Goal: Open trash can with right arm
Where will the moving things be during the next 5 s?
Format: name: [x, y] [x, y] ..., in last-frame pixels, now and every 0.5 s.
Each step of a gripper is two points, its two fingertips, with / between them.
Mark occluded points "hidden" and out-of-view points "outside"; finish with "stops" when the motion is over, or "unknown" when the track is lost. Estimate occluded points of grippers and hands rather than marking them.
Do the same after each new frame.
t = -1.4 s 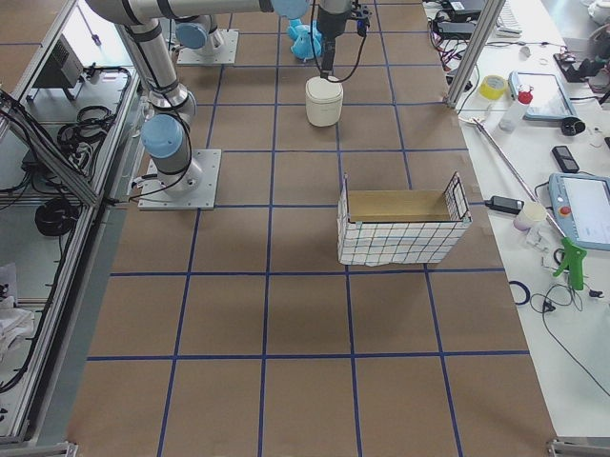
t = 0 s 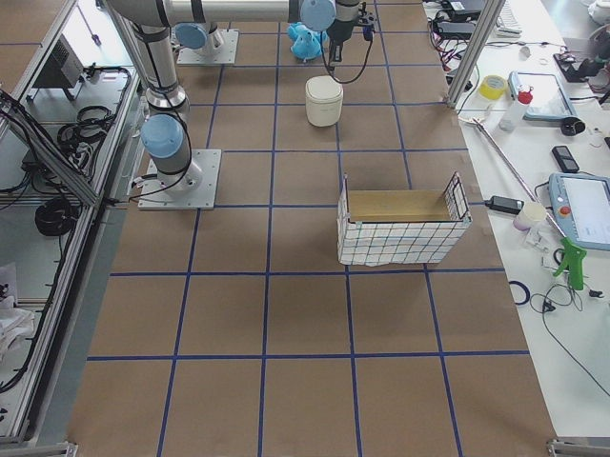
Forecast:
black robot gripper: [330, 70]/[333, 71] [328, 78]/[330, 79] [325, 86]/[328, 87] [324, 92]/[327, 92] [325, 94]/[328, 95] [325, 96]/[328, 97] [326, 93]/[328, 94] [327, 87]/[330, 88] [331, 80]/[334, 81] [335, 73]/[338, 73] [335, 79]/[338, 80]

